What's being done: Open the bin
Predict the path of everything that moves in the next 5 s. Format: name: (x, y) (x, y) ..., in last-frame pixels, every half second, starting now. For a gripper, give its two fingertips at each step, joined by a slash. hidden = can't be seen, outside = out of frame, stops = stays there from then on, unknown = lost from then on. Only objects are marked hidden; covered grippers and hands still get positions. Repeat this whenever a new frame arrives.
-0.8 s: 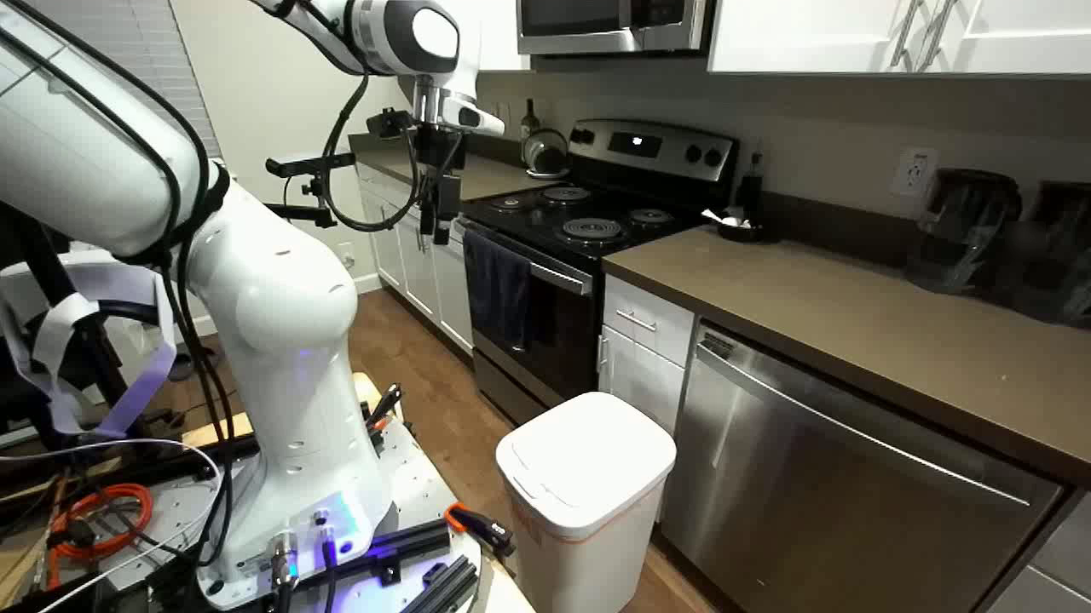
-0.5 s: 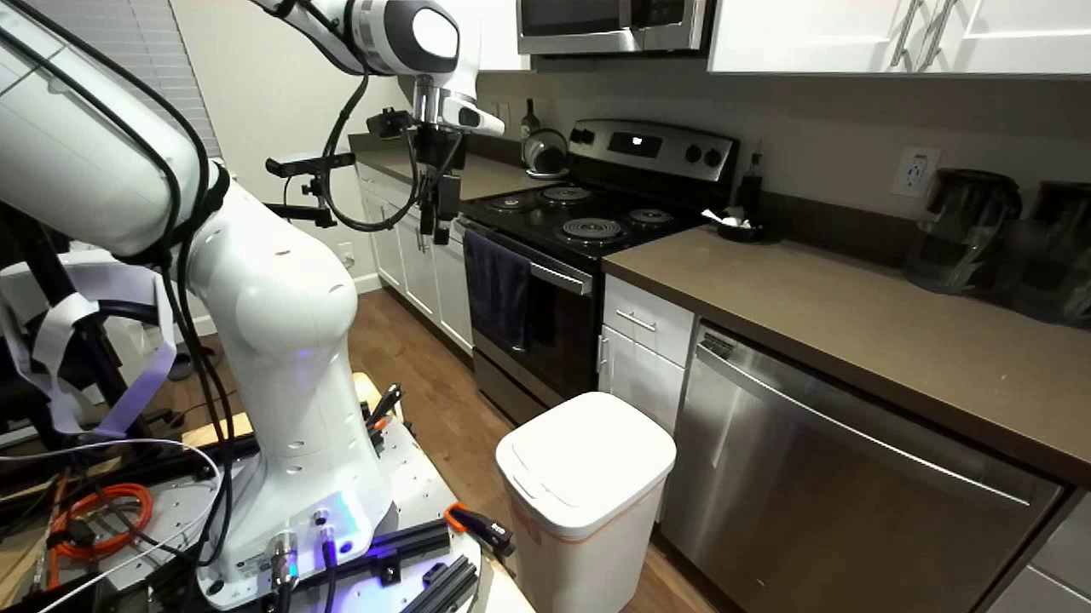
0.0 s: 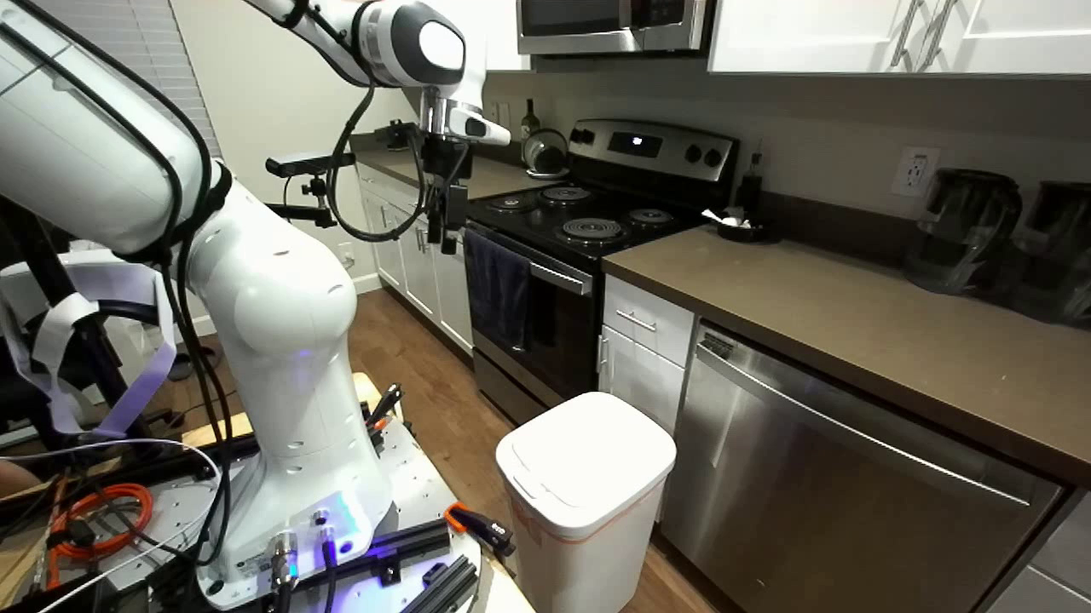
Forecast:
black robot gripper: (450, 254)/(435, 243) (514, 296)/(504, 289) (549, 337)/(544, 334) (546, 358)/(541, 354) (543, 379)/(537, 375) (536, 413)/(531, 410) (537, 446)/(532, 443) (534, 470)/(529, 467) (531, 478)/(526, 475) stops

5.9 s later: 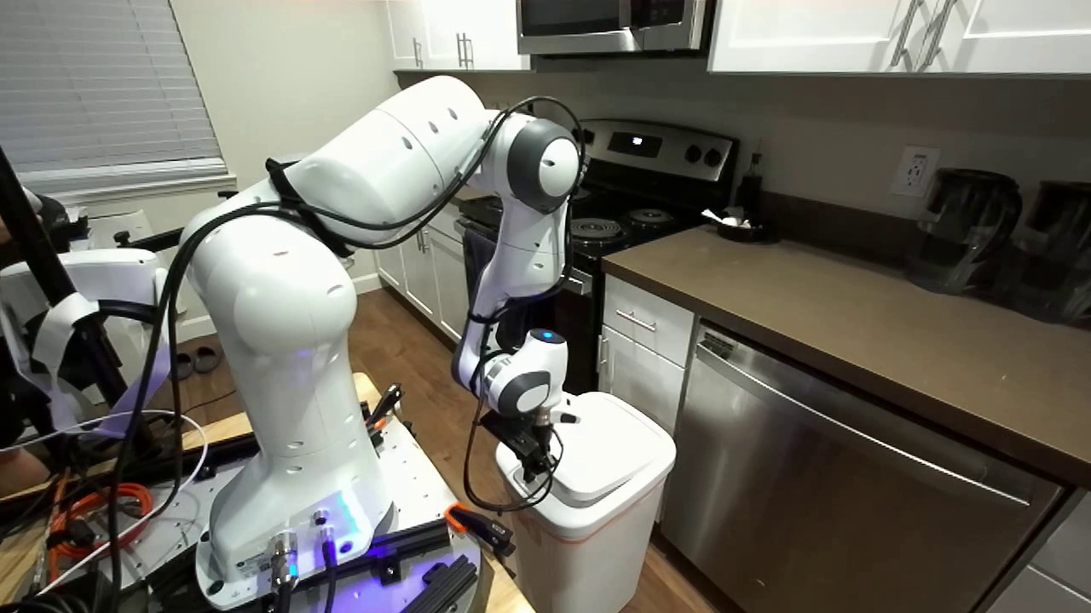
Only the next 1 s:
white bin lid: (590, 444) (607, 403) (634, 388)
black robot gripper: (530, 484)/(525, 480) (548, 460)/(543, 457) (559, 421)/(554, 417)

